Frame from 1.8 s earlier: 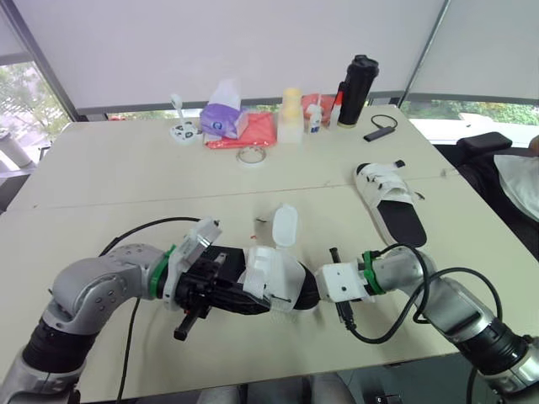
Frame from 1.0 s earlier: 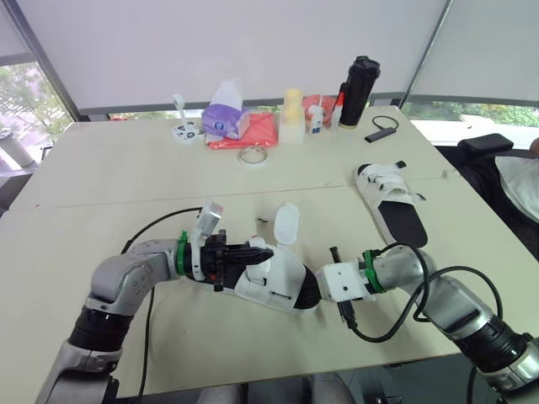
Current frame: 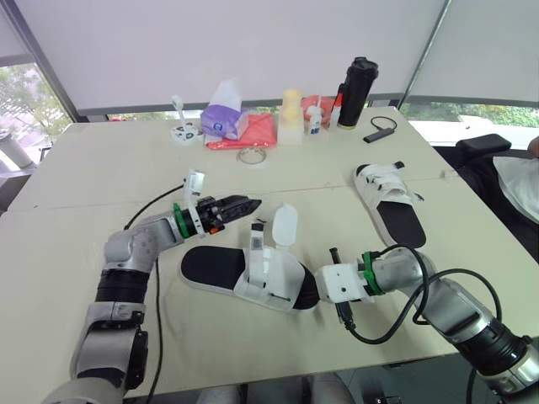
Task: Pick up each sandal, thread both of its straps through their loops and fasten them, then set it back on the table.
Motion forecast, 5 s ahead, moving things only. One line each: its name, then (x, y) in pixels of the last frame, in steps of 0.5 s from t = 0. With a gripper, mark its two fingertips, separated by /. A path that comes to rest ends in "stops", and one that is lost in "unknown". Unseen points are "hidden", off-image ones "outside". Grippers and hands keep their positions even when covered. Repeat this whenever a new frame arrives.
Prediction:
left gripper: (255, 200)/(262, 202) (266, 225)/(269, 227) (270, 217)/(274, 221) (275, 210)/(279, 214) (277, 211)/(282, 215) (275, 212)/(280, 216) (271, 210)/(276, 213) (264, 200)/(269, 202) (265, 203)/(270, 205) (267, 212)/(272, 214) (263, 220)/(265, 223)

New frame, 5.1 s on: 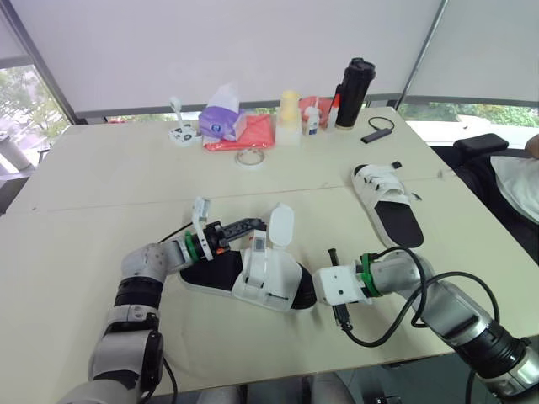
left gripper: (262, 221)/(264, 225) (260, 226)/(263, 228) (259, 239)/(262, 241) (264, 249)/(268, 252) (259, 243)/(262, 246) (240, 244)/(242, 246) (236, 268)/(237, 272) (237, 280)/(237, 283) (237, 272)/(237, 275) (237, 256)/(236, 259) (234, 275)/(234, 279)
right gripper: (296, 294)/(297, 299) (296, 294)/(297, 299) (296, 294)/(296, 299) (296, 294)/(296, 299) (295, 294)/(296, 299) (294, 295)/(295, 300) (295, 294)/(296, 299) (300, 285)/(301, 290) (308, 278)/(309, 283) (307, 283)/(308, 288) (300, 275)/(301, 280)

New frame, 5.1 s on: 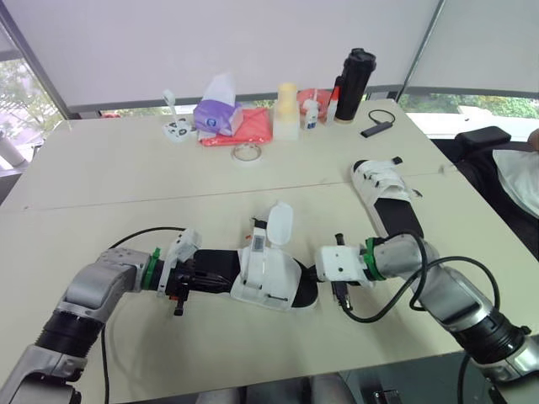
left gripper: (232, 282)/(231, 286) (247, 293)/(246, 296) (244, 295)/(243, 299) (247, 294)/(246, 297) (247, 282)/(246, 285) (247, 254)/(248, 256) (247, 226)/(249, 228) (254, 209)/(258, 210) (241, 209)/(259, 221) (246, 206)/(261, 222) (252, 204)/(263, 223)
right gripper: (300, 273)/(301, 278) (300, 261)/(301, 266) (314, 279)/(315, 283) (305, 277)/(306, 281) (310, 278)/(311, 282) (309, 278)/(310, 282) stops

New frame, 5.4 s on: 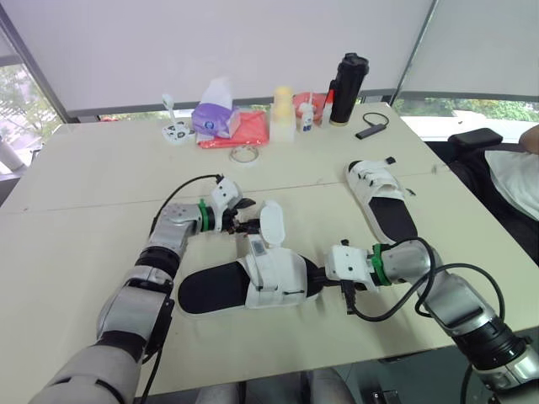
white sandal with black insole: (253, 283) (253, 281) (251, 278) (248, 295) (248, 298) (247, 298) (246, 299) (246, 299) (246, 299) (247, 299) (249, 294)
left gripper: (256, 202)/(265, 224) (271, 193)/(272, 197) (300, 190)/(300, 196) (303, 246)/(299, 254) (314, 262)/(311, 271) (299, 229)/(300, 249) (284, 196)/(288, 228) (254, 221)/(254, 260) (227, 297)/(224, 315) (227, 308)/(226, 312) (239, 282)/(238, 287)

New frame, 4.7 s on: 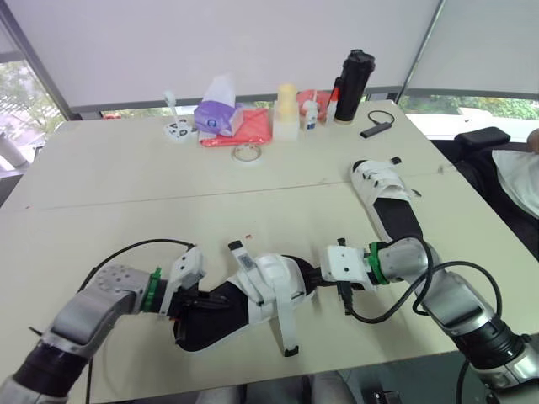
white sandal with black insole: (248, 300) (249, 290) (251, 273) (248, 277) (246, 279) (246, 279) (246, 279) (247, 278) (249, 275) stops
left gripper: (229, 300)/(228, 306) (245, 269)/(245, 275) (253, 253)/(253, 259) (236, 267)/(235, 272) (229, 266)/(227, 286) (243, 279)/(240, 324) (253, 315)/(252, 358) (264, 316)/(271, 351) (280, 319)/(287, 339) (281, 311)/(284, 315) (287, 266)/(290, 269)
right gripper: (303, 275)/(304, 280) (302, 279)/(302, 284) (296, 287)/(297, 292) stops

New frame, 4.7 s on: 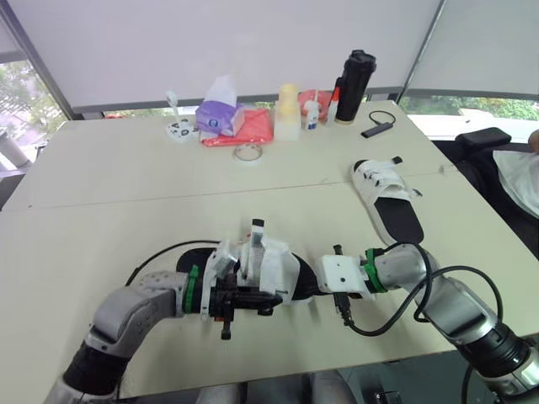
left gripper: (280, 297)/(283, 300) (291, 245)/(294, 247) (292, 262)/(295, 265) (292, 273)/(295, 276) (292, 281)/(295, 285) (292, 261)/(296, 264) (295, 265)/(298, 268) (298, 268)/(300, 272) (297, 269)/(301, 274) (286, 262)/(293, 273) (278, 253)/(290, 269)

